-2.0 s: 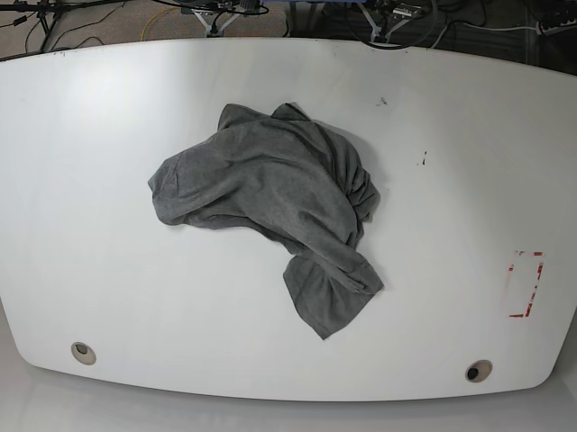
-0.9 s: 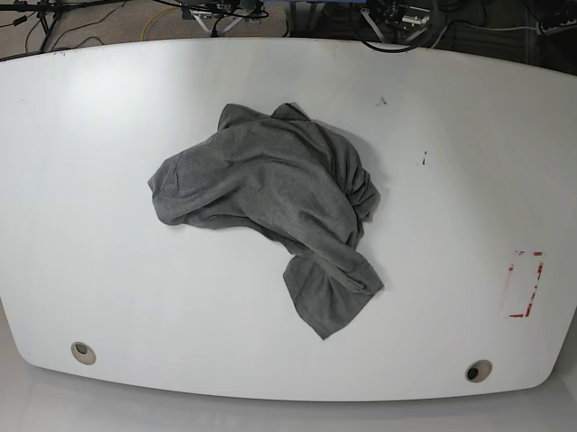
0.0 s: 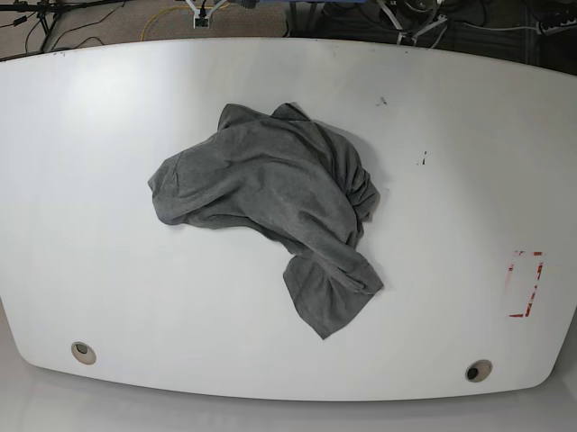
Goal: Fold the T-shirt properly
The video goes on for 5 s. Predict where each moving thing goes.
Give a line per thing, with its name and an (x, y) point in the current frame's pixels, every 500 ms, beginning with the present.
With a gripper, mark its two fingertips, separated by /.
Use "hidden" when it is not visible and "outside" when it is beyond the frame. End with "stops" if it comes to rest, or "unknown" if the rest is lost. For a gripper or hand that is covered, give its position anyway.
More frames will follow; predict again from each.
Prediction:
robot's left gripper: (415, 33)/(395, 27) (409, 19)/(379, 9) (423, 10)/(391, 1) (434, 16)/(403, 7) (422, 26)/(389, 15) (421, 21)/(387, 10) (435, 34)/(400, 23) (443, 42)/(406, 32) (470, 66)/(432, 61) (480, 99)/(441, 94) (497, 129)/(459, 124)
robot's right gripper: (226, 1)/outside outside (215, 2)/outside (209, 0)/outside outside outside outside/(161, 0) (196, 5)/(155, 5) (184, 20)/(141, 20) (183, 41)/(141, 40) (187, 85)/(146, 81)

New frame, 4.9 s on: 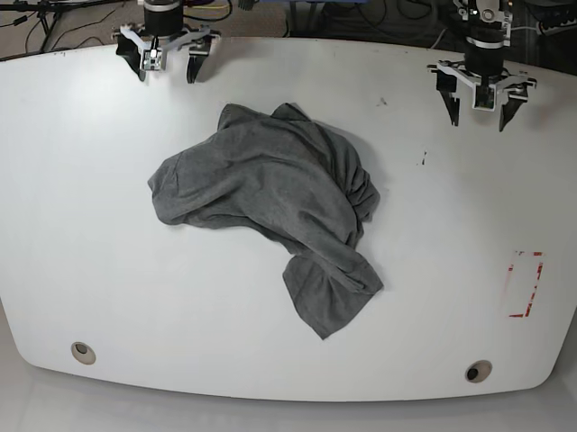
grey T-shirt: (281, 196) (281, 196) (281, 196) (281, 196) (281, 196) (281, 196) (281, 196) (281, 196) (284, 195) (299, 203) (302, 204)
robot's left gripper: (497, 130)/(458, 125) (483, 139)/(444, 135) (477, 152)/(438, 148) (465, 188)/(425, 183) (468, 181)/(431, 180) (467, 175)/(429, 176) (486, 205)/(445, 206) (480, 205)/(441, 208) (482, 193)/(443, 195) (489, 203)/(449, 205) (489, 198)/(449, 199)
robot's right gripper: (186, 81)/(145, 77) (189, 84)/(148, 81) (186, 90)/(145, 86) (182, 135)/(140, 130) (202, 126)/(160, 124) (210, 124)/(167, 123) (212, 145)/(169, 141) (236, 164)/(193, 162) (263, 179)/(223, 179) (295, 194)/(252, 201) (291, 190)/(272, 194)

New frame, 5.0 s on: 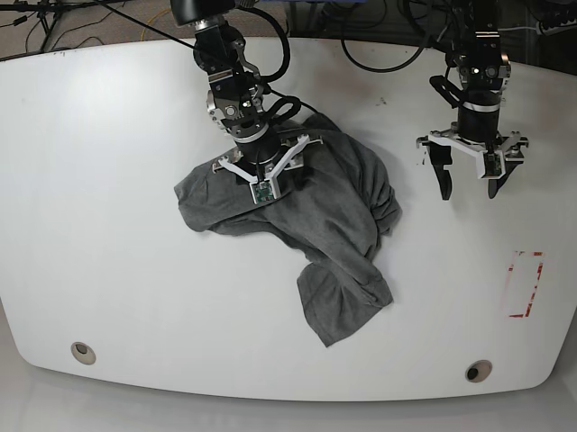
robot's left gripper: (489, 198)/(449, 199) (485, 199)/(445, 200) (482, 201)/(442, 201) (488, 204)/(447, 205) (492, 212)/(449, 213) (493, 239)/(447, 240) (477, 248)/(433, 244) (471, 219)/(428, 214) (466, 238)/(423, 233) (461, 219)/(419, 213) (464, 225)/(421, 220)
robot's right gripper: (291, 190)/(272, 194) (267, 200)/(260, 201) (229, 207)/(222, 208) (205, 228)/(177, 229) (253, 245)/(216, 252) (278, 208)/(245, 217) (265, 171)/(232, 176) (263, 151)/(231, 157) (288, 85)/(258, 98) (259, 135)/(231, 145) (243, 167)/(241, 167)

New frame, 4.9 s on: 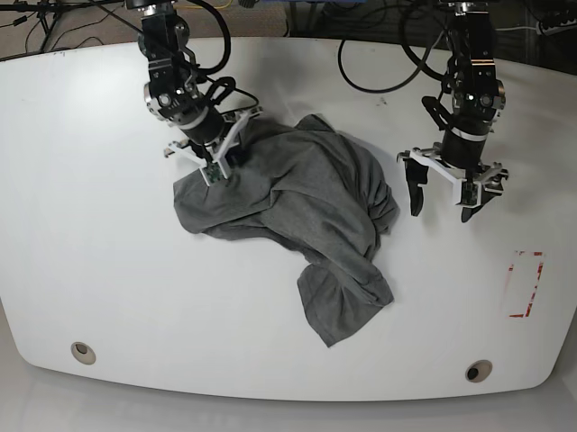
grey T-shirt: (300, 207) (300, 207) (300, 207) (300, 207) (300, 207) (300, 207) (300, 207) (300, 207) (301, 206) (309, 204) (313, 204)
robot's left gripper: (462, 221)/(419, 216) (464, 222)/(421, 220) (459, 200)/(419, 199) (462, 207)/(421, 205) (464, 212)/(423, 210) (468, 214)/(426, 211) (468, 210)/(426, 206) (472, 211)/(430, 206) stops
robot's right gripper: (239, 161)/(236, 162) (235, 159)/(224, 163) (227, 139)/(219, 142) (225, 146)/(217, 149) (224, 164)/(215, 167) (231, 200)/(202, 210) (227, 240)/(200, 248) (231, 251)/(206, 259) (240, 231)/(215, 238) (254, 224)/(229, 232) (258, 225)/(247, 228)

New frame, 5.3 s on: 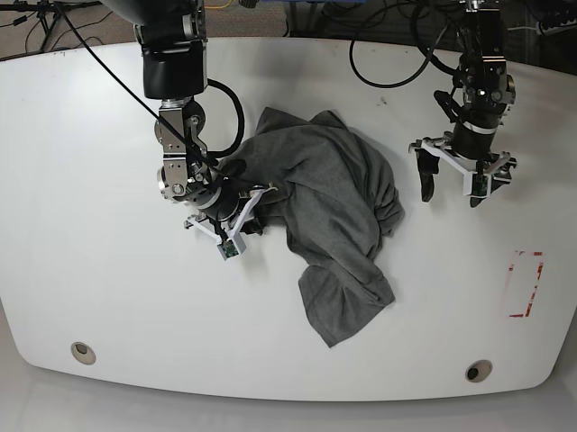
grey T-shirt: (315, 204) (313, 200) (310, 204) (308, 204) (306, 204) (306, 205) (307, 212) (322, 232) (329, 291) (341, 343) (349, 355)
robot's left gripper: (472, 207)/(430, 202) (467, 208)/(427, 203) (451, 225)/(406, 220) (425, 231)/(382, 224) (402, 228)/(378, 224) (392, 225)/(389, 224) (414, 223)/(410, 222) (461, 252)/(457, 252) (510, 327)/(506, 327) (556, 386)/(552, 387) (566, 390)/(562, 391)
robot's right gripper: (255, 225)/(252, 226) (245, 230)/(242, 231) (240, 239)/(236, 241) (239, 235)/(236, 237) (239, 237)/(235, 239) (235, 236)/(231, 238) (208, 258)/(204, 260) (184, 303)/(180, 304) (152, 372)/(147, 374) (119, 427)/(115, 428) outside

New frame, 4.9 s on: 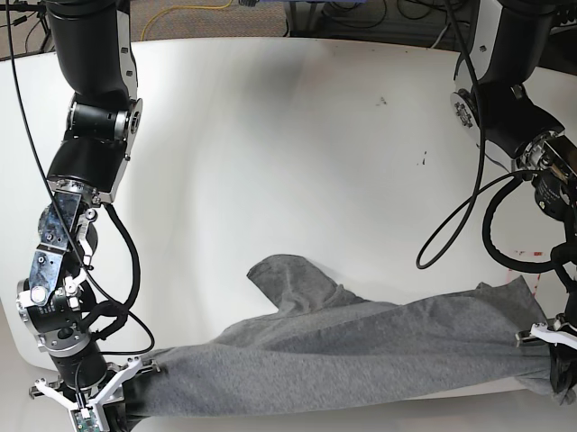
grey T-shirt: (349, 352) (347, 366) (336, 327) (331, 262) (334, 202) (337, 181) (339, 175) (341, 171) stops
robot's left gripper: (568, 390)/(564, 391) (571, 403)/(567, 404) (549, 376)/(545, 376) (535, 269)/(532, 270) (515, 187)/(511, 187) (511, 154)/(508, 154) (516, 145)/(513, 145) (520, 135)/(509, 134) (544, 136)/(502, 135) (560, 178)/(517, 179) outside/(552, 215)
robot's right gripper: outside outside (103, 412)/(99, 413) (133, 287)/(129, 288) (152, 194)/(148, 195) (163, 171)/(159, 171) (165, 156)/(162, 156) (181, 146)/(150, 150) (192, 160)/(147, 165) (193, 237)/(147, 240) (225, 268)/(185, 273)

